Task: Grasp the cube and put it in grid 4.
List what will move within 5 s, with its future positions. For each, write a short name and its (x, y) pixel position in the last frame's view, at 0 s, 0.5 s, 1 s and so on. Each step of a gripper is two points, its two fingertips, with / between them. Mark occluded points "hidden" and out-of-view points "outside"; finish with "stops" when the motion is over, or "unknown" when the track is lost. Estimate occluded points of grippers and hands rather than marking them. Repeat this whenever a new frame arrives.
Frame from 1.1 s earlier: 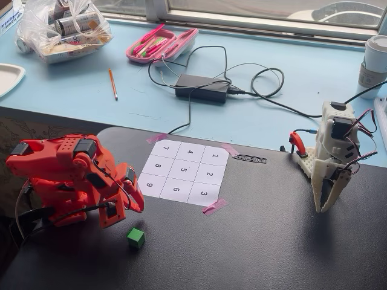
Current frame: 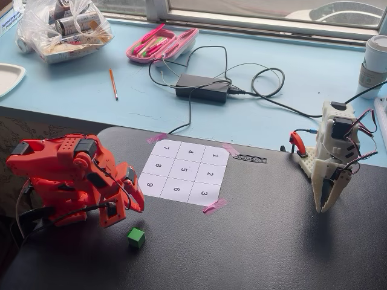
green cube: (136, 238) (136, 238) (136, 238) (136, 238) (136, 238) (136, 238) (136, 238) (135, 239) (138, 234) (142, 227) hidden
left gripper: (140, 213)/(143, 210) (139, 212)/(148, 209) (138, 211)/(152, 208) (137, 210)/(157, 207) (134, 220)/(154, 220) (131, 230)/(151, 233) (129, 238)/(148, 242) (128, 240)/(143, 244) (131, 236)/(143, 238) (144, 214)/(155, 216) (163, 178)/(172, 176)

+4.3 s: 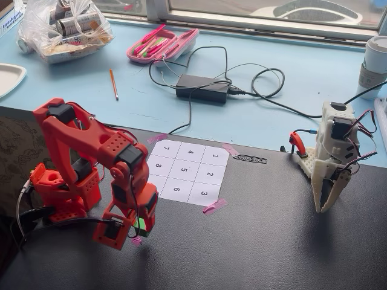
green cube: (142, 227) hidden hidden (190, 143) (188, 146) (186, 149) stops
left gripper: (136, 229)/(148, 232) (155, 192)/(166, 192) (175, 155)/(183, 152) (184, 144)/(192, 139) (183, 148)/(192, 143) (183, 147)/(195, 140) (195, 127)/(207, 117) (180, 126)/(190, 118) (154, 162)/(160, 157) (138, 204)/(141, 201) (134, 221)/(138, 218)

